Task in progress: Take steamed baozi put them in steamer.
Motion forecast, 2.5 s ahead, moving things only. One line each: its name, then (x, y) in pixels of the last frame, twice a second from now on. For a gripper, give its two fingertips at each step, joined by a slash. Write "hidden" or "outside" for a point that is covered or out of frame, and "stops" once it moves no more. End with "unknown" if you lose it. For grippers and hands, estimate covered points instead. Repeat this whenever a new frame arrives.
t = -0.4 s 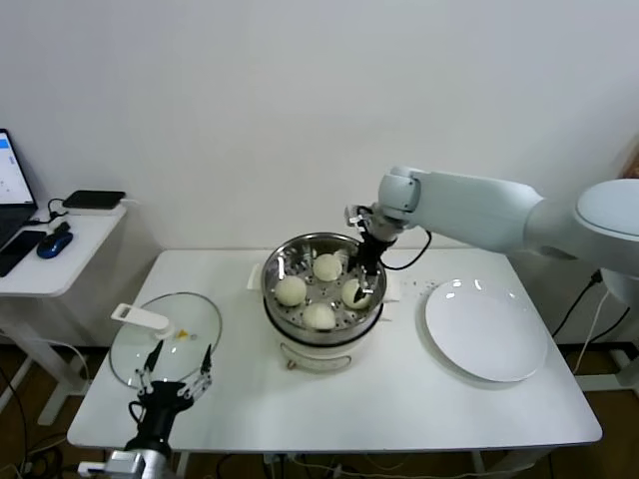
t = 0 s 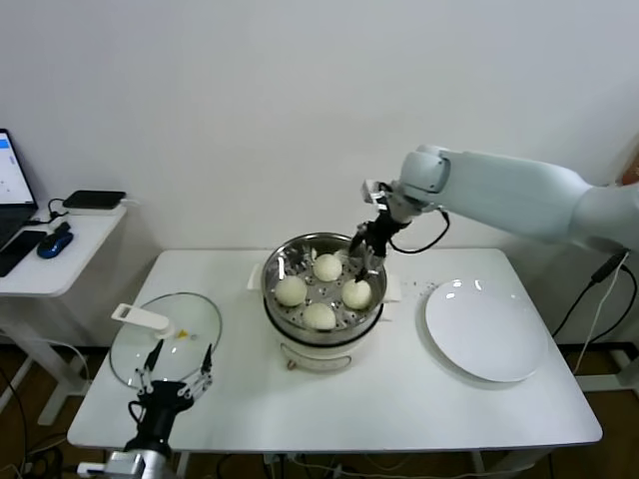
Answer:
robot's left gripper: (163, 335)/(210, 339) (167, 332)/(214, 338) (174, 340)/(221, 346) (171, 341)/(218, 346) stops
robot's right gripper: (354, 249)/(358, 281) (386, 237)/(384, 273) (393, 229)/(376, 265) (452, 247)/(418, 269) (483, 304)/(444, 314) (479, 322)/(439, 328)

